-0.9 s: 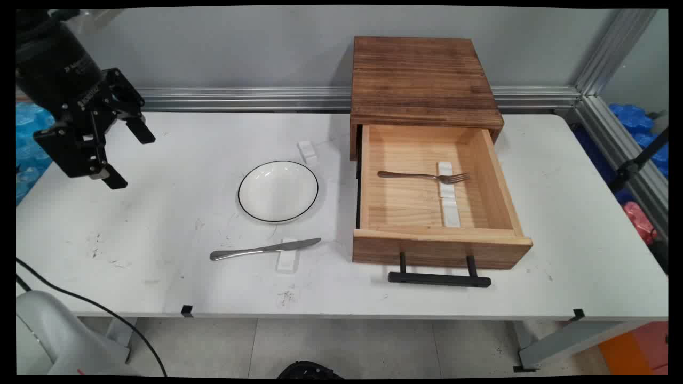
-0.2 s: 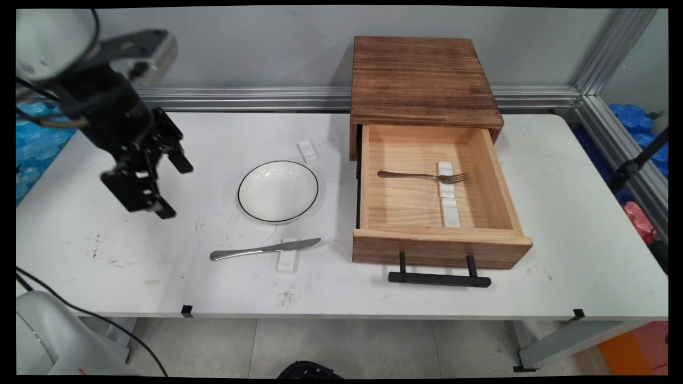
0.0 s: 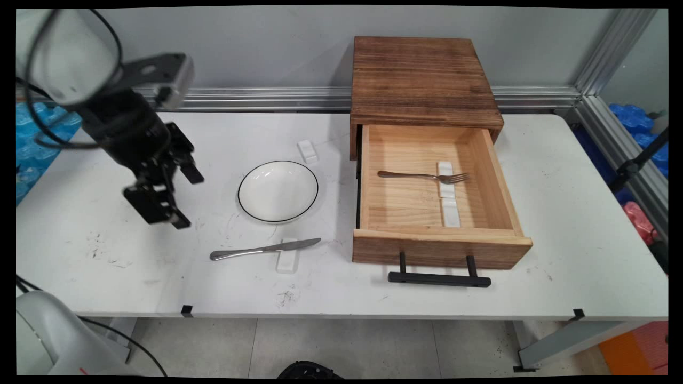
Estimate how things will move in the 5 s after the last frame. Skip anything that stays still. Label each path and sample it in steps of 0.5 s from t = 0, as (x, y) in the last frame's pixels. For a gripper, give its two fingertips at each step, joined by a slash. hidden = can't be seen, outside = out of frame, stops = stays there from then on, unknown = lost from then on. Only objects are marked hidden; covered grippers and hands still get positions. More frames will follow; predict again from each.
silver table knife: (266, 249) (266, 249) (266, 249) (266, 249) (266, 249) (266, 249) (266, 249) (265, 247) (264, 245) (257, 231) (253, 204)
black robot gripper: (185, 225)/(198, 180) (222, 248)/(227, 205) (246, 265)/(246, 224) (251, 268)/(251, 229) (256, 271)/(255, 234) (256, 269)/(255, 234) (255, 263)/(255, 239) (254, 257)/(254, 242) (254, 250)/(254, 244) (246, 236)/(246, 230) (240, 209)/(241, 203)

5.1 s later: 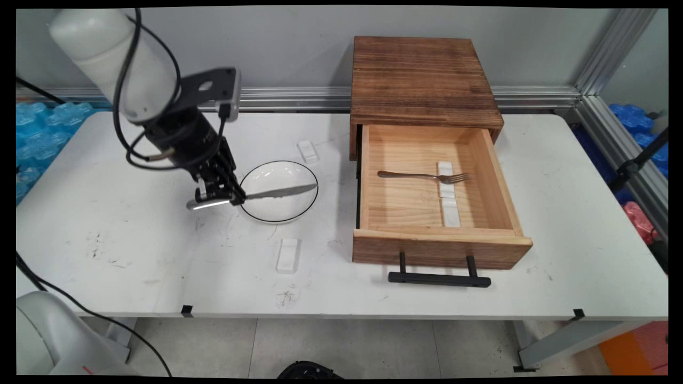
silver table knife: (253, 196) (288, 178) (356, 171) (409, 173) (438, 180) (446, 189) (448, 196) (446, 201) (444, 207) (437, 211) (430, 216)
black robot gripper: (239, 202)/(240, 195) (273, 184)/(274, 178) (340, 179)/(340, 172) (393, 179)/(393, 173) (422, 187)/(422, 180) (430, 196)/(430, 189) (432, 202)/(432, 195) (430, 206)/(430, 200) (428, 211)/(428, 205) (428, 217)/(428, 208) (428, 222)/(428, 212)

